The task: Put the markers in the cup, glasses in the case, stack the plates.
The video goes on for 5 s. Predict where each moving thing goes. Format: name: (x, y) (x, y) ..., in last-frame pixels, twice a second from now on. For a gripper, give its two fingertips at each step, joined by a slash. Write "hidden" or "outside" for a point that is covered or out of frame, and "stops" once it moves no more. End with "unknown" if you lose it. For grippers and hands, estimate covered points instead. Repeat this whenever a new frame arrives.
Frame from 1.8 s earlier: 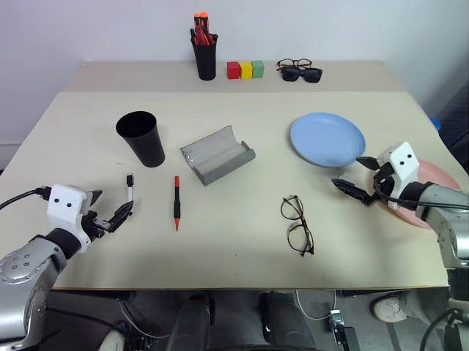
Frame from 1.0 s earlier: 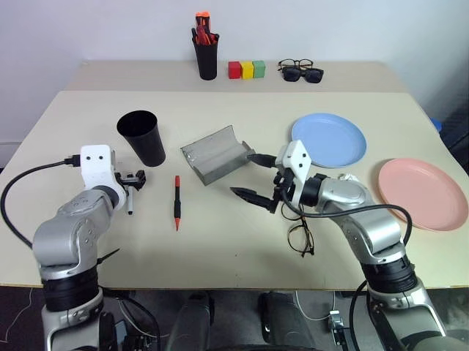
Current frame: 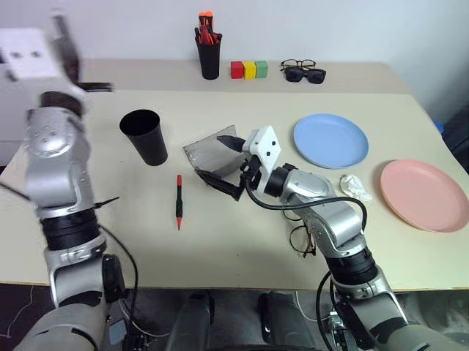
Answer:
white marker with black cap: (67, 51) (112, 91) hidden hidden hidden hidden hidden hidden hidden hidden hidden
red and black marker: (176, 203) (176, 203) (176, 203) (176, 203) (163, 177) (131, 111) (130, 109) (141, 131) (144, 135) stops
gray glasses case: (216, 155) (216, 155) (216, 155) (216, 155) (216, 155) (216, 155) (216, 155) (216, 155) (221, 162) (233, 178) (239, 186)
left gripper: (56, 20)/(63, 18) (105, 73)/(112, 71) (127, 92)/(149, 97) (143, 151)/(175, 154) (148, 166)/(172, 165) (122, 95)/(134, 94) (110, 77)/(129, 78) (158, 112)/(183, 126) (208, 164)/(224, 185) (220, 183)/(225, 205) (225, 191)/(226, 209)
right gripper: (195, 170)/(216, 137) (195, 165)/(217, 133) (200, 163)/(222, 131) (214, 171)/(231, 137) (218, 174)/(234, 139) (211, 166)/(230, 133) (204, 164)/(224, 131) (226, 167)/(245, 134) (257, 180)/(274, 149) (273, 203)/(291, 177) (287, 216)/(305, 198)

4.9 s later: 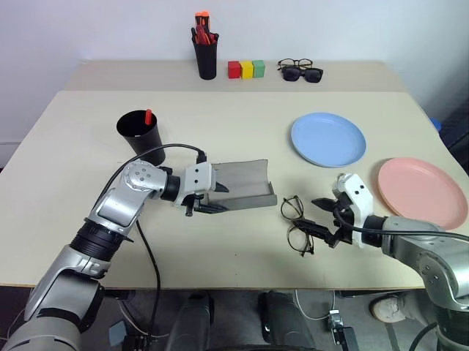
gray glasses case: (239, 186) (237, 186) (236, 187) (234, 187) (234, 187) (234, 190) (235, 199) (237, 205) stops
thin tortoiseshell eyeglasses: (296, 225) (273, 201) (249, 176) (235, 174) (234, 194) (234, 194) (234, 194) hidden hidden hidden hidden
blue plate: (325, 139) (325, 139) (325, 139) (325, 139) (325, 139) (325, 139) (325, 139) (344, 132) (395, 148) (425, 189) (421, 186)
left gripper: (229, 191)/(229, 209) (208, 190)/(212, 207) (187, 189)/(196, 205) (176, 183)/(186, 196) (193, 163)/(200, 170) (218, 157)/(221, 160) (222, 177)/(224, 180) (230, 180)/(232, 184) (237, 173)/(239, 176) (237, 171)/(239, 174) (225, 173)/(227, 176)
right gripper: (291, 221)/(311, 201) (270, 197)/(283, 184) (249, 174)/(254, 166) (235, 173)/(237, 169) (239, 192)/(245, 178) (260, 191)/(272, 164) (288, 178)/(299, 161) (322, 157)/(327, 150) (363, 167)/(366, 161) (364, 193)/(377, 182) (369, 185)/(376, 177)

